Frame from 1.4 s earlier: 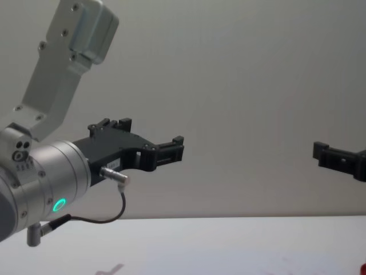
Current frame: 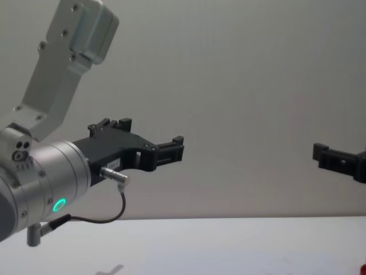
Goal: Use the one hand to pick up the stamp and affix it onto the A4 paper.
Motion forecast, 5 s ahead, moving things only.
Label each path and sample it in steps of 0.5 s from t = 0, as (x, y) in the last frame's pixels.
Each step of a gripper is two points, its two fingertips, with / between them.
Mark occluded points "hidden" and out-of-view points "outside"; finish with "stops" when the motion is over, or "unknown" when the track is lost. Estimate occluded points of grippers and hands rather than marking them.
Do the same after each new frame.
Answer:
wooden stamp: hidden hidden hidden hidden hidden hidden hidden hidden hidden (361, 245) (348, 239)
right gripper: (318, 151)/(365, 134) (328, 166)/(365, 149) (352, 190)/(365, 172) (365, 212)/(365, 193) (365, 237)/(365, 218) (365, 248)/(365, 230) (365, 259)/(365, 243) (365, 263)/(365, 251) (365, 258)/(365, 251) (358, 248)/(363, 244) (341, 240)/(353, 236)

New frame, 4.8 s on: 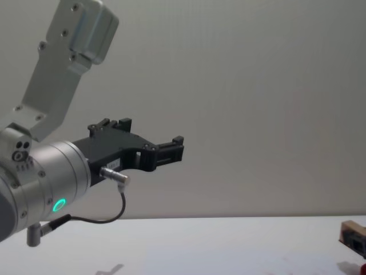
wooden stamp: (354, 235) (339, 244) (324, 252) (320, 255) (318, 237) (334, 223) (361, 224) hidden hidden hidden hidden
right gripper: (347, 237)/(359, 233) (332, 244)/(344, 240) (317, 252)/(329, 248) (312, 256)/(325, 252) (311, 238)/(324, 234) (328, 223)/(340, 220) (353, 221)/(365, 217) outside outside outside outside

